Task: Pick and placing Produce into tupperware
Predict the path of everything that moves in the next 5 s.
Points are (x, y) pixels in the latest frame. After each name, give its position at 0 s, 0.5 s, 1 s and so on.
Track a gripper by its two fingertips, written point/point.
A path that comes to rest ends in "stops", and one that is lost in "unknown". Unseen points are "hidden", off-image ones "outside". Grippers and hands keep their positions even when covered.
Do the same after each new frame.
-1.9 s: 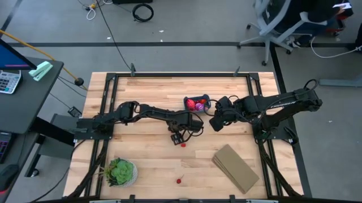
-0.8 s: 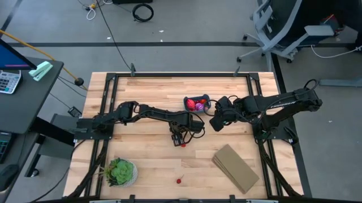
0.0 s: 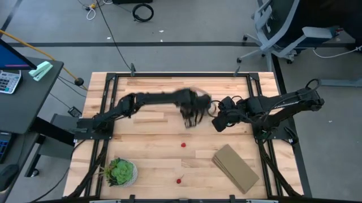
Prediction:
robot's left gripper: (187, 114)/(187, 116) (196, 102)/(196, 104) (188, 100)/(190, 106) (173, 92)/(175, 97) (153, 72)/(155, 77) (148, 71)/(151, 76) stops
robot's right gripper: (220, 117)/(223, 114) (223, 123)/(226, 120) (221, 122)/(224, 119) (202, 139)/(203, 134) (188, 152)/(186, 143) (187, 151)/(185, 143) (184, 149)/(182, 142) (183, 150)/(180, 142) (182, 150)/(180, 144) (183, 147)/(182, 144) (191, 112)/(192, 108)

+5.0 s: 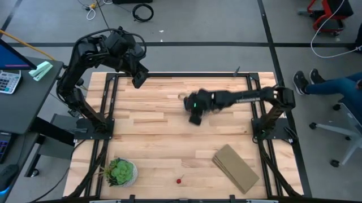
robot's left gripper: (148, 72)/(151, 76) (148, 72)/(151, 76) (148, 72)/(151, 76) (149, 72)/(151, 76) (155, 101)/(157, 104) (175, 158)/(176, 162) (179, 169)/(180, 174) (181, 174)/(183, 178) (183, 171)/(185, 175) (184, 171)/(186, 175) (183, 174)/(185, 178)
robot's right gripper: (191, 112)/(192, 108) (196, 97)/(199, 95) (196, 102)/(198, 98) (195, 104)/(199, 99) (195, 109)/(197, 104) (207, 137)/(207, 130) (211, 157)/(210, 150) (208, 155)/(207, 147) stops

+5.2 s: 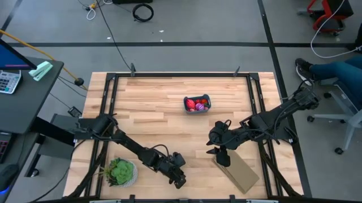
robot's left gripper: (184, 174)/(186, 177) (185, 173)/(185, 174) (193, 157)/(193, 157) (196, 103)/(196, 103) (191, 96)/(191, 96) (190, 96)/(193, 98) (179, 77)/(180, 78) (109, 81)/(109, 82) (133, 89)/(132, 90) (126, 85)/(126, 86) (122, 86)/(122, 86)
robot's right gripper: (207, 153)/(207, 145) (207, 153)/(207, 145) (213, 158)/(214, 152) (214, 153)/(216, 146) (213, 125)/(217, 120) (213, 117)/(217, 112) (229, 124)/(233, 119) (256, 86)/(259, 81) (238, 97)/(241, 92) (248, 94)/(249, 89) (237, 104)/(238, 98)

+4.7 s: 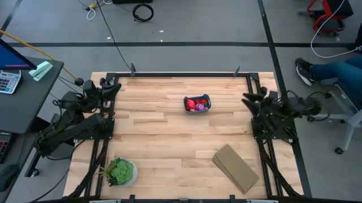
robot's left gripper: (122, 84)/(122, 85) (122, 86)/(121, 86) (121, 85)/(121, 85) (126, 88)/(126, 88) (133, 85)/(133, 85) (136, 89)/(136, 90) (136, 89)/(137, 90) (135, 99)/(136, 100) (138, 105)/(138, 106) (141, 109)/(141, 110) (141, 109)/(141, 110)
robot's right gripper: (242, 99)/(243, 94) (235, 106)/(235, 101) (232, 99)/(234, 94) (229, 102)/(231, 98) stops

